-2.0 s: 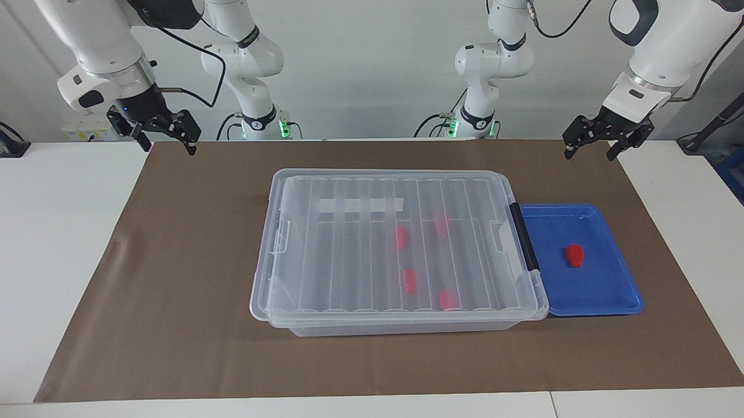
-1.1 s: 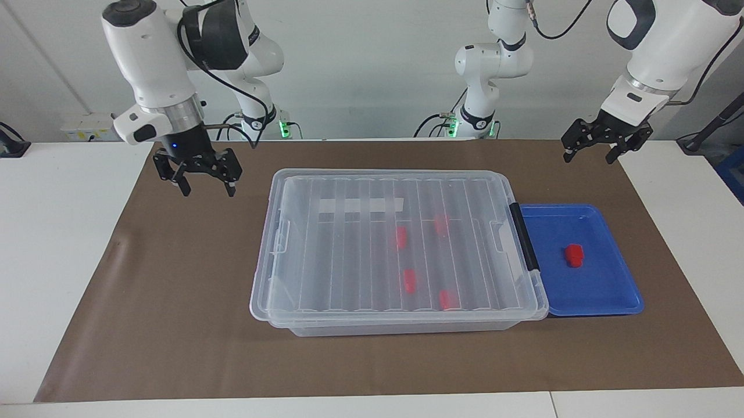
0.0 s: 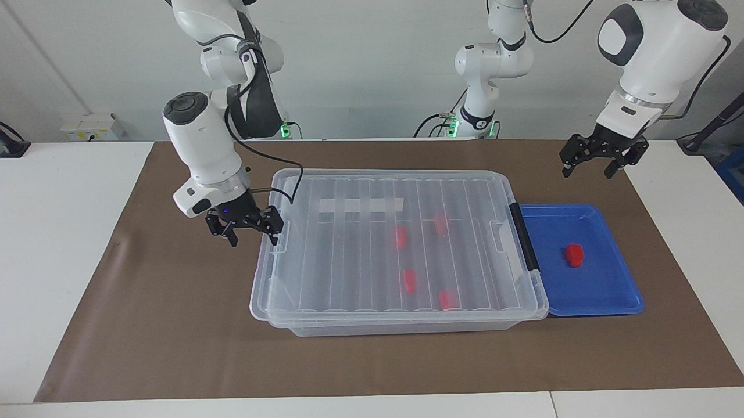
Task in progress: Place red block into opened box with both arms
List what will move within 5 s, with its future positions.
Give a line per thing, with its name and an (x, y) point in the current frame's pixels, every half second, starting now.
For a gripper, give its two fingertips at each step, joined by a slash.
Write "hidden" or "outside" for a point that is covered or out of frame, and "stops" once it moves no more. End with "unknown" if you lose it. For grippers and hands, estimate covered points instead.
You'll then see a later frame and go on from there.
clear plastic lid: (395, 243) (383, 243) (368, 243) (350, 242) (337, 242) (326, 242) (315, 242) (309, 242) stops
red block: (574, 255) (574, 255) (574, 255) (574, 255) (574, 255) (574, 255) (575, 256) (582, 254) (572, 243) (532, 229) (507, 225)
robot's left gripper: (568, 175)/(607, 175) (566, 200)/(603, 199) (571, 229)/(605, 227) (560, 253)/(593, 252) (566, 259)/(599, 259) (565, 259)/(598, 260) (570, 261)/(590, 262) (574, 262)/(586, 262) (586, 243)/(598, 242) (548, 231)/(558, 227) (502, 236)/(511, 231)
robot's right gripper: (236, 244)/(273, 244) (221, 247)/(258, 248) (202, 248)/(239, 251) (188, 246)/(225, 250) (174, 244)/(211, 248) (165, 239)/(202, 244) (154, 234)/(192, 239) (147, 232)/(184, 238) (145, 230)/(183, 235) (144, 199)/(185, 204) (140, 154)/(179, 161)

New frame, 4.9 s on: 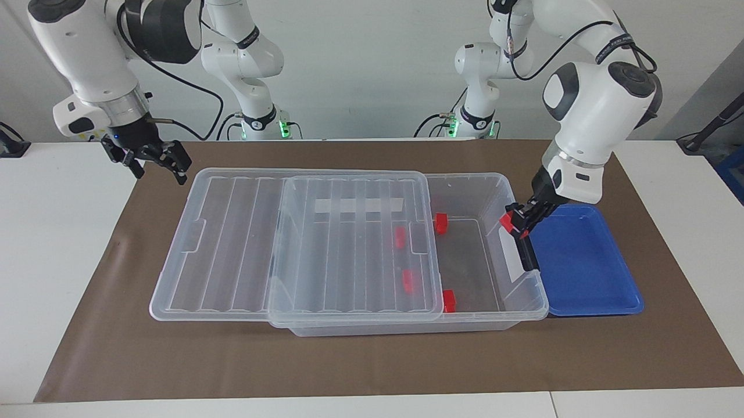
red block: (513, 224) (484, 229) (475, 250) (465, 268) (462, 274) stops
robot's left gripper: (506, 236)/(516, 231) (478, 242)/(488, 237) (473, 257)/(483, 253) (456, 279)/(466, 276) (457, 281)/(467, 278) (452, 281)/(473, 276) (457, 268)/(486, 258) (469, 250)/(496, 234) (512, 204)/(545, 190) (576, 173)/(613, 164) (570, 168)/(608, 161)
robot's right gripper: (140, 159)/(179, 166) (145, 154)/(184, 160) (145, 154)/(184, 160) (146, 154)/(185, 160) (147, 155)/(187, 160) (150, 156)/(190, 160) (153, 156)/(193, 160) (153, 156)/(193, 160) (153, 156)/(193, 160) (155, 157)/(191, 160) (156, 182)/(161, 182)

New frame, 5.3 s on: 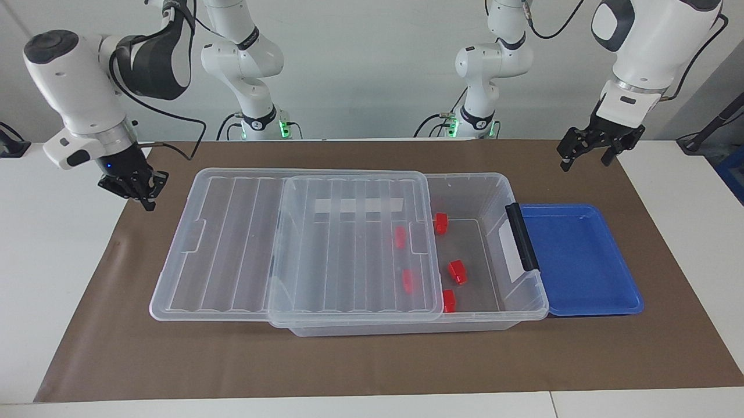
clear plastic lid: (306, 242) (307, 242) (317, 242) (341, 242) (366, 242) (386, 242) (394, 242) stops
robot's right gripper: (150, 213)/(151, 213) (164, 241)/(165, 241) (182, 245)/(182, 245) (206, 245)/(207, 245) (237, 243)/(237, 243) (253, 241)/(253, 241) (261, 240)/(261, 240) (262, 240)/(262, 239) (264, 239)/(264, 239) (213, 227)/(240, 225) (150, 174)/(193, 176)

